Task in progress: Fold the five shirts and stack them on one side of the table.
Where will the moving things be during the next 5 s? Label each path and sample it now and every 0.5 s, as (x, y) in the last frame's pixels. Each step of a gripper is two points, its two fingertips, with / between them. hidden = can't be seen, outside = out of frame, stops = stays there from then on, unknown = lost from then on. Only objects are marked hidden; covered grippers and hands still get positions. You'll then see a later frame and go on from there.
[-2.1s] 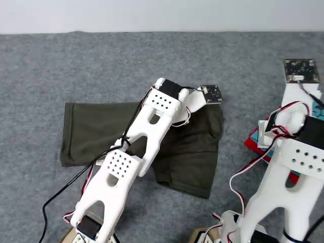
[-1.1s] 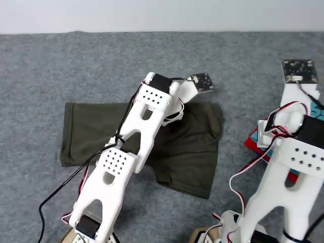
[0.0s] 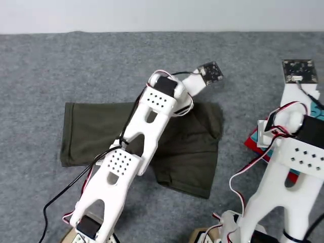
olive green shirt: (149, 140) (149, 140) (149, 140) (149, 140) (149, 140) (147, 138) (144, 135) (141, 132) stops
left gripper: (173, 104)/(177, 108) (177, 102)/(181, 107) (191, 111)/(196, 117) (193, 142)/(195, 151) (186, 173)/(187, 187) (185, 176)/(186, 185) (186, 163)/(187, 165) (174, 133)/(175, 135) (168, 122)/(170, 126) (160, 108)/(167, 118) (127, 108)/(138, 113)
right gripper: (270, 130)/(281, 131) (273, 130)/(284, 131) (298, 141)/(309, 143) (304, 143)/(314, 145) stops

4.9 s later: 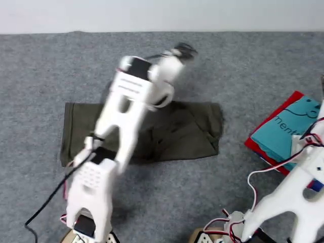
olive green shirt: (141, 132) (141, 132) (141, 132) (141, 132) (146, 132) (157, 131) (172, 129) (181, 127) (184, 129) stops
left gripper: (142, 105)/(152, 112) (67, 119)/(84, 119) (67, 125)/(78, 125) (66, 131)/(72, 131) (78, 130)/(81, 131) (107, 121)/(110, 122) (154, 116)/(157, 118) (196, 121)/(198, 123) (206, 123)/(212, 128) (182, 110)/(193, 118) (118, 96)/(131, 102)
right gripper: (304, 143)/(314, 145) (304, 143)/(314, 145) (304, 143)/(315, 145) (304, 144)/(315, 145) (304, 144)/(315, 145) (304, 144)/(315, 145) (303, 145)/(314, 146) (302, 146)/(313, 147) (302, 146)/(313, 147) (283, 140)/(294, 141) (236, 125)/(246, 124)

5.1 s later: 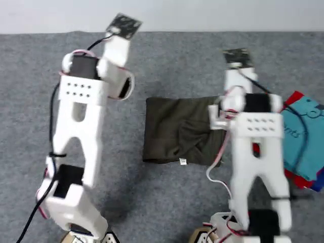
left gripper: (105, 94)/(119, 98) (101, 110)/(114, 115) (98, 120)/(110, 125) (98, 120)/(110, 125) (98, 120)/(110, 125) (77, 118)/(89, 121) (66, 111)/(77, 114) stops
right gripper: (226, 122)/(236, 121) (200, 131)/(207, 130) (196, 147)/(202, 146) (214, 159)/(220, 158) (212, 147)/(218, 146) (214, 119)/(220, 118) (217, 111)/(223, 111) (216, 105)/(221, 105) (215, 98)/(219, 98) (213, 96)/(218, 96) (211, 111)/(221, 110)

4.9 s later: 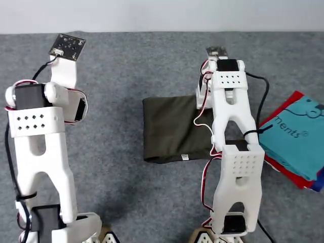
olive green shirt: (184, 128) (184, 128) (184, 128) (184, 128) (185, 128) (187, 129) (186, 130) (185, 130) (184, 120) (183, 108) (183, 106)
left gripper: (66, 112)/(77, 114) (66, 112)/(77, 114) (66, 112)/(77, 114) (68, 119)/(78, 122) (68, 122)/(78, 125) stops
right gripper: (213, 110)/(220, 110) (205, 113)/(223, 113) (205, 127)/(226, 126) (208, 133)/(230, 133) (215, 141)/(237, 141) (220, 148)/(241, 147) (212, 141)/(236, 140) (209, 141)/(225, 139) (210, 127)/(222, 124) (213, 110)/(220, 105) (205, 103)/(216, 103)

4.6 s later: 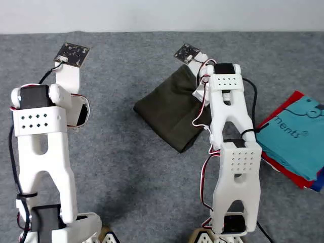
olive green shirt: (183, 106) (183, 106) (183, 106) (183, 105) (182, 104) (181, 103) (216, 95) (256, 92) (285, 101) (293, 114) (301, 128)
right gripper: (213, 106)/(220, 102) (203, 103)/(215, 104) (192, 99)/(211, 106) (188, 101)/(205, 109) (189, 107)/(199, 112) (189, 113)/(193, 115) (220, 91)/(224, 93) (261, 87)/(265, 89) (292, 98)/(296, 100) (305, 116)/(309, 118) (318, 133)/(322, 136)

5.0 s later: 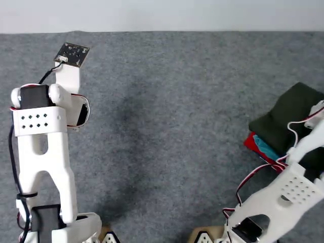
left gripper: (68, 122)/(78, 125) (68, 122)/(78, 125) (68, 122)/(78, 125) (68, 122)/(78, 125) (68, 122)/(78, 125) (68, 122)/(78, 125) (75, 123)/(85, 126) (81, 122)/(91, 126) (71, 117)/(81, 120) (74, 141)/(81, 141) (84, 149)/(89, 149)
right gripper: (318, 133)/(322, 136) (304, 133)/(311, 137) (290, 133)/(299, 139) (282, 133)/(292, 140) outside outside outside outside (318, 103)/(323, 106) (268, 124)/(276, 126) (241, 153)/(249, 155)

